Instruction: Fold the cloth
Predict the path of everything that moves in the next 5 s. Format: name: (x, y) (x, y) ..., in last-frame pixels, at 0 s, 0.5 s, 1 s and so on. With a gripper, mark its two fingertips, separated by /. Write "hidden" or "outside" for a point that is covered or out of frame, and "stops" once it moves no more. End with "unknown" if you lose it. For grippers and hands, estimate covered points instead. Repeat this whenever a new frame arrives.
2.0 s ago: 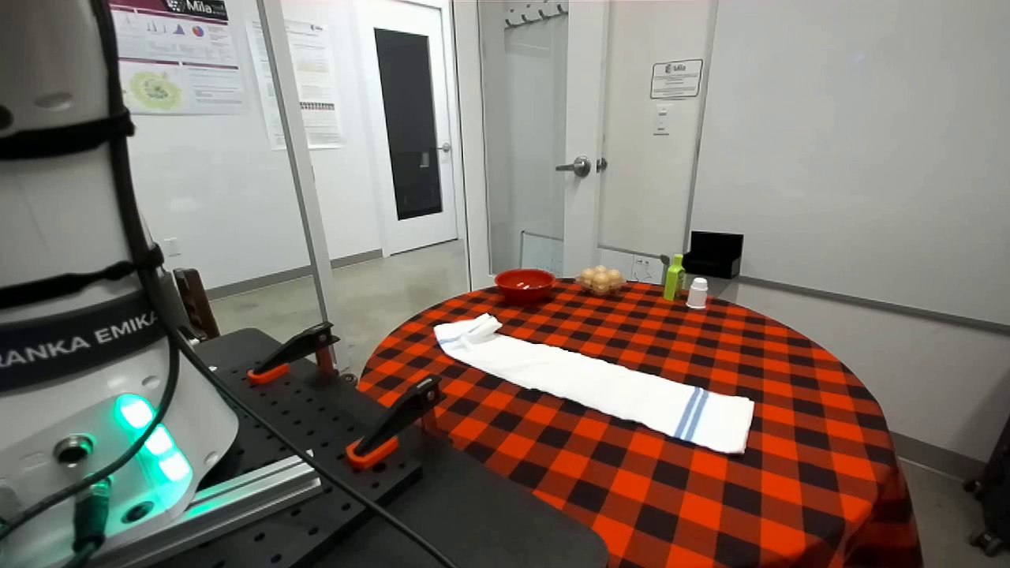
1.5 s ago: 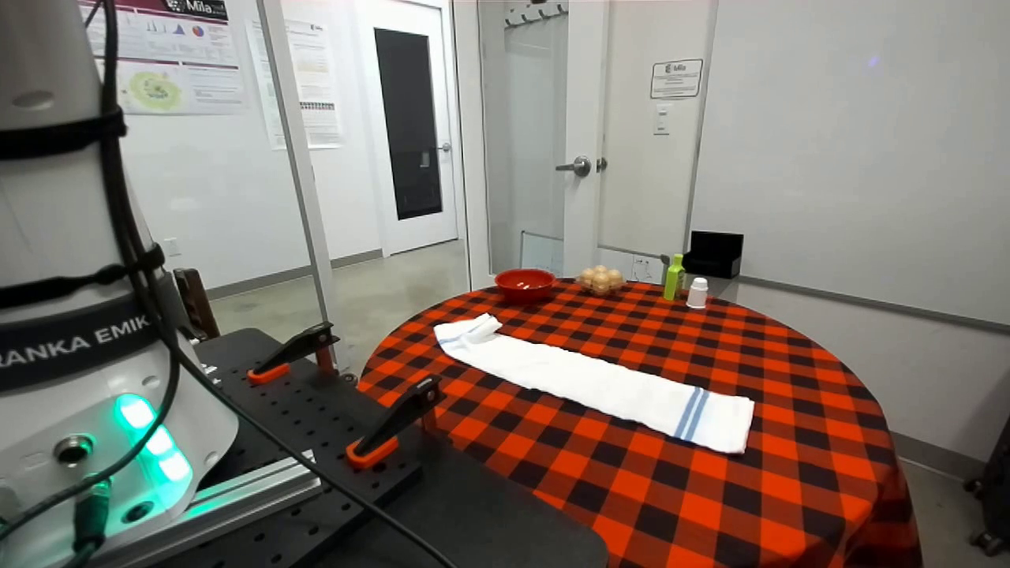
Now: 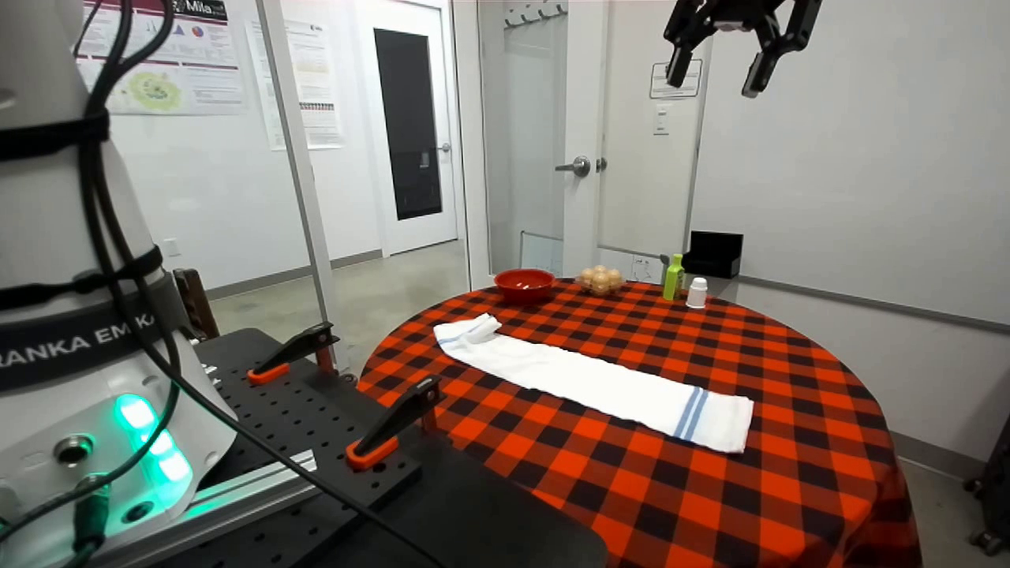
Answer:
gripper: (751, 99)/(680, 91) (773, 136)/(703, 128) (821, 209)/(752, 195) (841, 277)/(775, 256) (825, 311)/(764, 286) (800, 316)/(744, 288) (774, 325)/(724, 295) (760, 367)/(712, 333) (759, 399)/(710, 362) (764, 412)/(713, 374) (762, 423)/(711, 383)

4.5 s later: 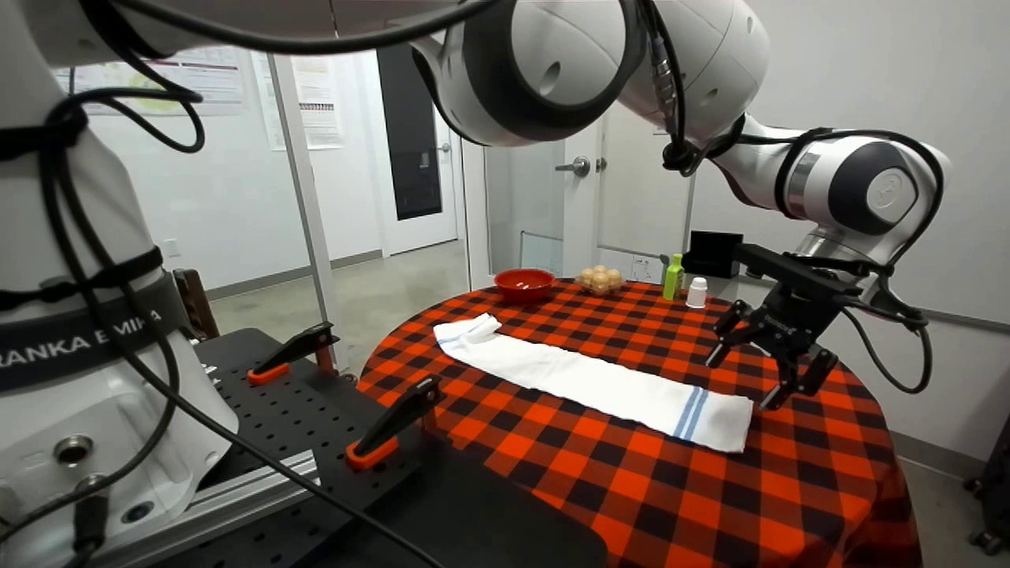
gripper: (763, 411)/(713, 373) (762, 423)/(711, 383) (761, 423)/(711, 383) (770, 418)/(721, 379) (771, 428)/(724, 389) (756, 445)/(713, 406) (747, 449)/(705, 410) (739, 447)/(711, 422) (729, 438)/(720, 430) (754, 452)/(721, 424) (766, 461)/(730, 430)

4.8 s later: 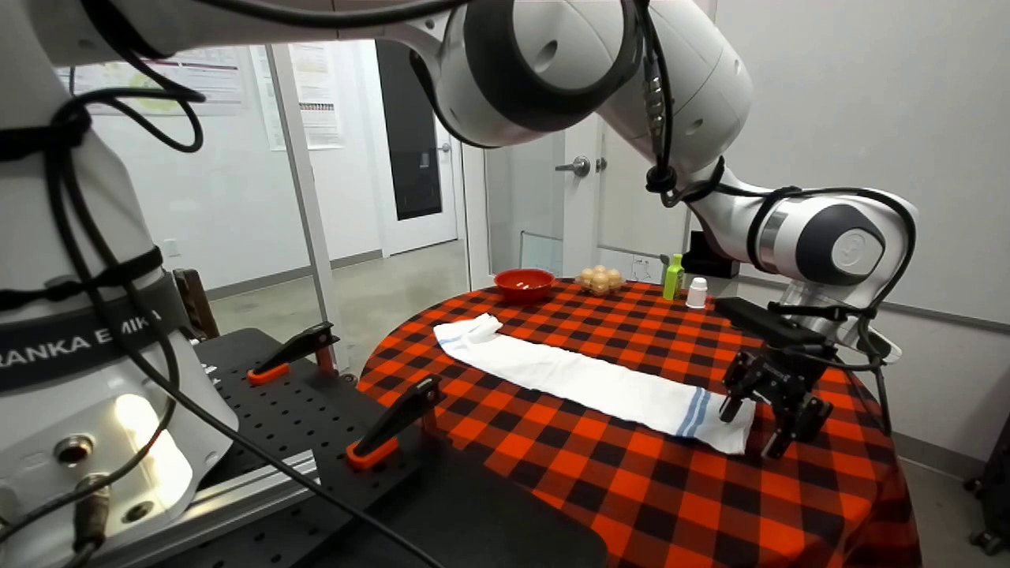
white cloth with blue stripes: (593, 382) (593, 383) (593, 383) (595, 383) (598, 381) (601, 380) (615, 379) (633, 378) (653, 377) (673, 376) (717, 370)
gripper: (768, 459)/(727, 424) (755, 457)/(735, 439) (745, 449)/(742, 445) (762, 442)/(758, 439) (779, 427)/(775, 424) (789, 412)/(785, 409) (810, 388)/(806, 386) (849, 358)/(844, 355) (869, 335)/(864, 333) (896, 307)/(891, 306) (941, 264)/(935, 263)

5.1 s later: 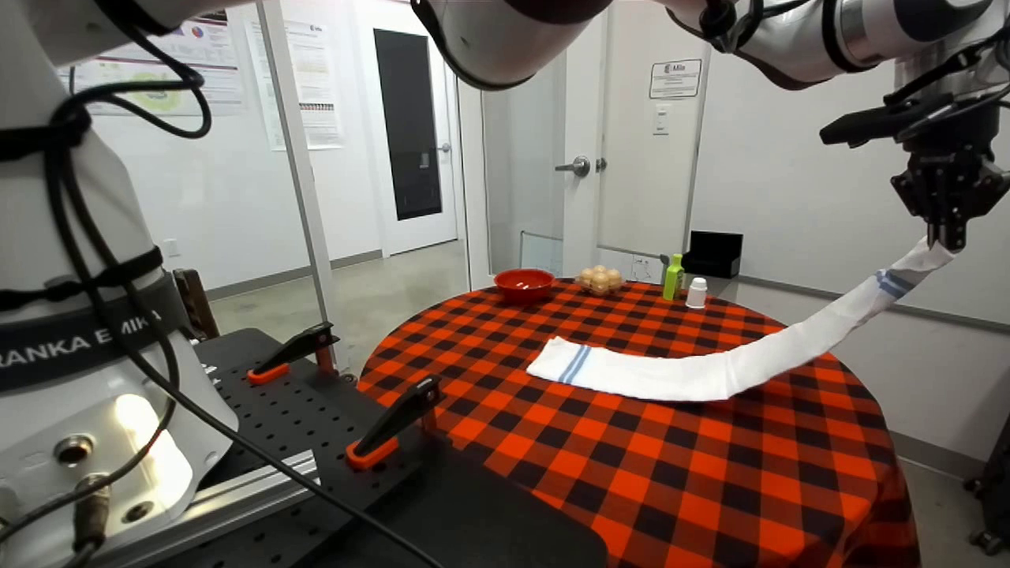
white cloth with blue stripes: (723, 369) (778, 357) (795, 350) (786, 376) (765, 387) (748, 376) (732, 365) (711, 355) (675, 349) (649, 349) (631, 351)
gripper: (949, 255)/(943, 254) (1002, 183)/(996, 183) (1000, 147)/(993, 148) (915, 165)/(909, 165) (847, 184)/(841, 184) (788, 176)/(783, 176) (740, 177)/(735, 176) (692, 178)/(688, 177) (640, 176)/(636, 175) (598, 180)/(594, 179) (567, 198)/(564, 196)

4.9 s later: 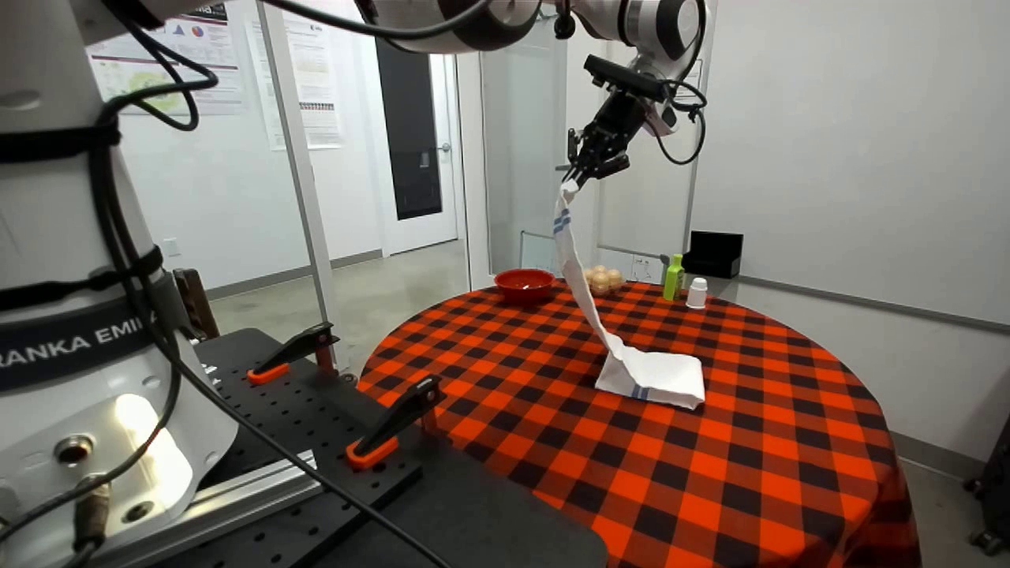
white cloth with blue stripes: (631, 350) (627, 352) (630, 352) (638, 344) (650, 336) (659, 343) (661, 355) (662, 360) (661, 365) (655, 368) (652, 370)
gripper: (570, 195)/(566, 193) (559, 212)/(556, 210) (586, 214)/(584, 212) (636, 220)/(634, 217) (680, 228)/(679, 225) (707, 246)/(707, 243) (679, 295)/(677, 292) (698, 326)/(694, 324) (744, 331)/(739, 329) (715, 330)/(710, 329) (687, 330)/(683, 329)

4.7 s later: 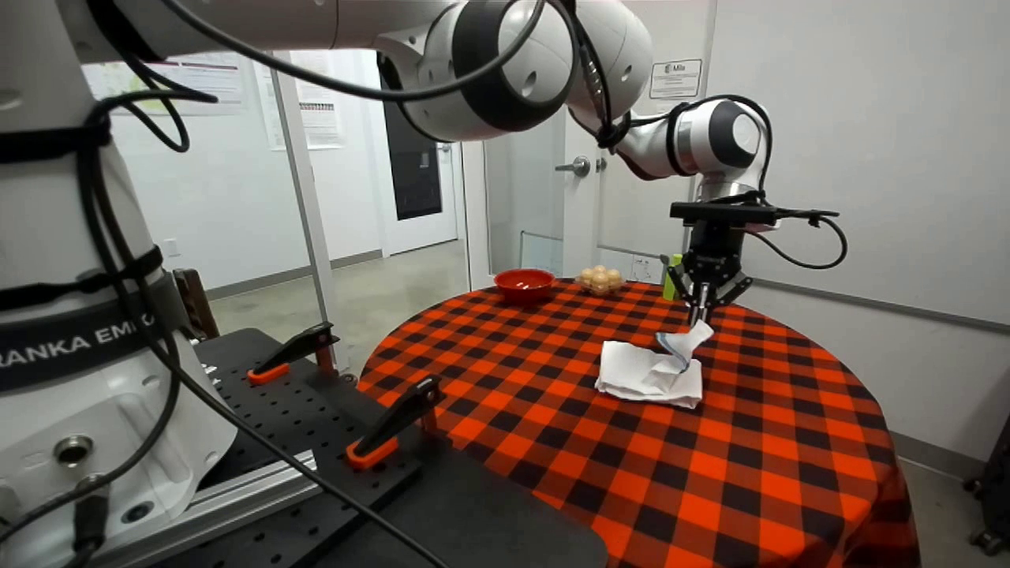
gripper: (702, 332)/(697, 331) (681, 327)/(676, 327) (658, 338)/(654, 337) (719, 308)/(714, 308) (773, 305)/(768, 304) (750, 346)/(745, 345) (704, 347)/(699, 347) (691, 337)/(686, 337) (697, 341)/(692, 341) (680, 339)/(675, 338) (619, 335)/(612, 332)

